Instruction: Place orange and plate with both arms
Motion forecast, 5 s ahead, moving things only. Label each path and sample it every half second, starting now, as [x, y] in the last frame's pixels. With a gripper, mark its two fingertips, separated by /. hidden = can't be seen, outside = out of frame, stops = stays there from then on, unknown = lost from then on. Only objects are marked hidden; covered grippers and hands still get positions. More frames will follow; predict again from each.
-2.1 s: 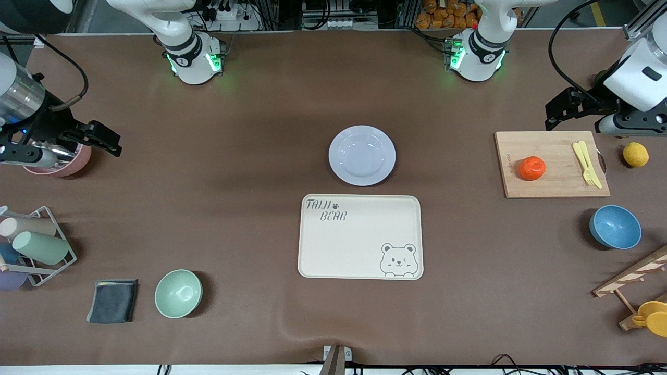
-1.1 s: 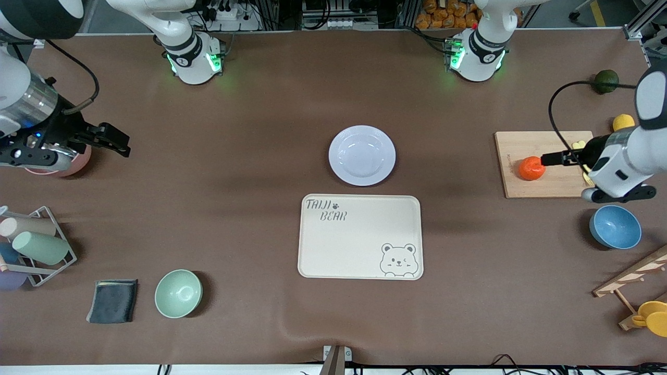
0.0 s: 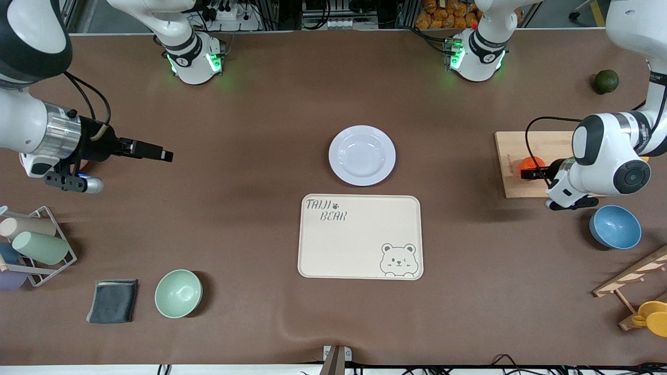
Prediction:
orange fruit: [532, 168] [532, 168] [532, 168] [501, 172] [460, 178] hidden hidden hidden [361, 154] stops
robot's left gripper: [526, 172]/[555, 168] [523, 169]/[551, 167] [521, 168]/[547, 166] [524, 177]/[545, 176] [479, 185]/[501, 184] [397, 181]/[418, 177] [351, 171]/[371, 167] [359, 159]/[378, 156] [353, 152]/[372, 149] [347, 154]/[372, 147] [373, 177]/[403, 166]
robot's right gripper: [145, 154]/[172, 157] [171, 158]/[190, 164] [197, 162]/[212, 165] [230, 168]/[242, 170] [249, 169]/[259, 167] [266, 167]/[278, 165] [268, 171]/[278, 167] [272, 171]/[282, 167] [273, 171]/[284, 167] [273, 171]/[284, 167] [283, 170]/[294, 166]

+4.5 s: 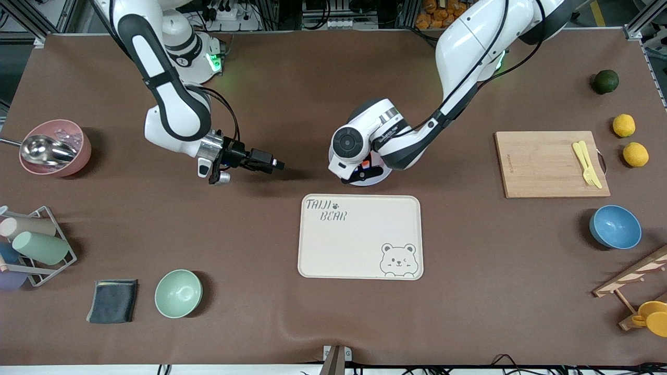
orange fruit: [361, 154] [361, 154] [361, 154] [361, 154] [361, 154] [361, 154] [361, 154] [364, 158] [371, 166] [381, 167] [371, 200]
pale lavender plate: [362, 155] [362, 155] [362, 155] [362, 155] [362, 155] [362, 155] [362, 155] [365, 156] [368, 158] [377, 157] [369, 188]
robot's left gripper: [347, 154]/[372, 147] [372, 176]/[402, 166] [448, 197]/[483, 188] [487, 201]/[523, 191] [511, 185]/[552, 179] [534, 136]/[579, 135] [534, 120]/[579, 122] [534, 116]/[580, 119] [522, 115]/[568, 117] stops
robot's right gripper: [273, 171]/[284, 167] [283, 171]/[294, 166] [300, 165]/[312, 161] [311, 171]/[323, 168] [320, 167]/[331, 164] [327, 165]/[337, 162] [332, 164]/[340, 162] [337, 164]/[339, 164] [342, 166]/[342, 166] [348, 166]/[349, 165] [339, 191]/[339, 191]

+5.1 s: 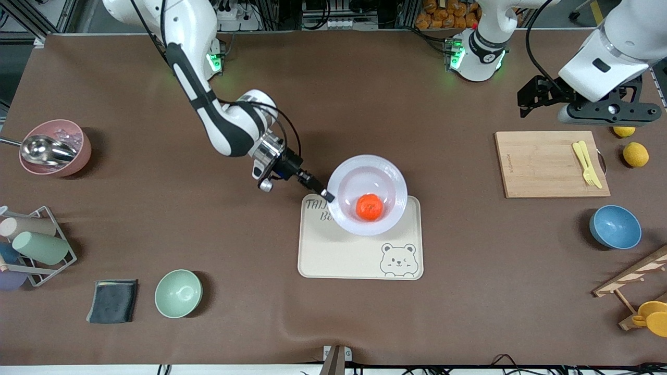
orange fruit: [369, 207] [364, 228] [363, 236] stops
pale lavender plate: [367, 195] [362, 217] [361, 225] [360, 229] stops
robot's left gripper: [523, 114]/[569, 116] [531, 115]/[577, 116] [523, 114]/[568, 115] [531, 117]/[577, 118] [536, 118]/[581, 118] [536, 118]/[582, 118] [536, 118]/[582, 118] [537, 118]/[583, 118] [540, 116]/[586, 115] stops
robot's right gripper: [334, 199]/[335, 199] [331, 223]/[331, 223] [331, 229]/[331, 229] [329, 233]/[330, 233] [320, 236]/[325, 239] [310, 240]/[316, 243] [304, 247]/[309, 252] [299, 252]/[304, 258] [271, 253]/[277, 262] [210, 240]/[219, 251] [167, 214]/[189, 226]

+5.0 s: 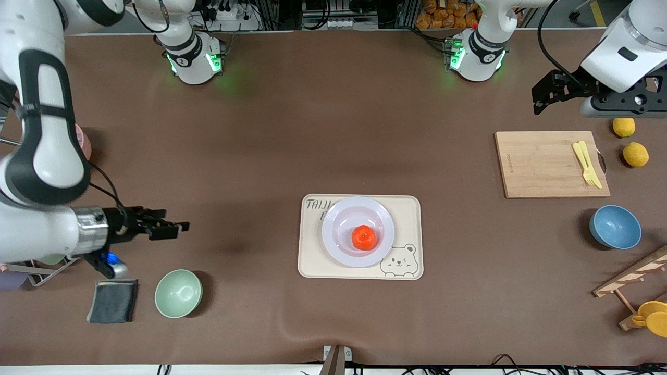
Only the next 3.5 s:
robot's left gripper: [537, 112]/[584, 112] [547, 112]/[594, 111] [557, 116]/[604, 114] stops
robot's right gripper: [165, 213]/[187, 225] [132, 174]/[164, 184] [119, 143]/[153, 154] [111, 142]/[145, 151] [134, 151]/[168, 161] [130, 154]/[163, 163] [115, 161]/[150, 167] [105, 162]/[141, 170]

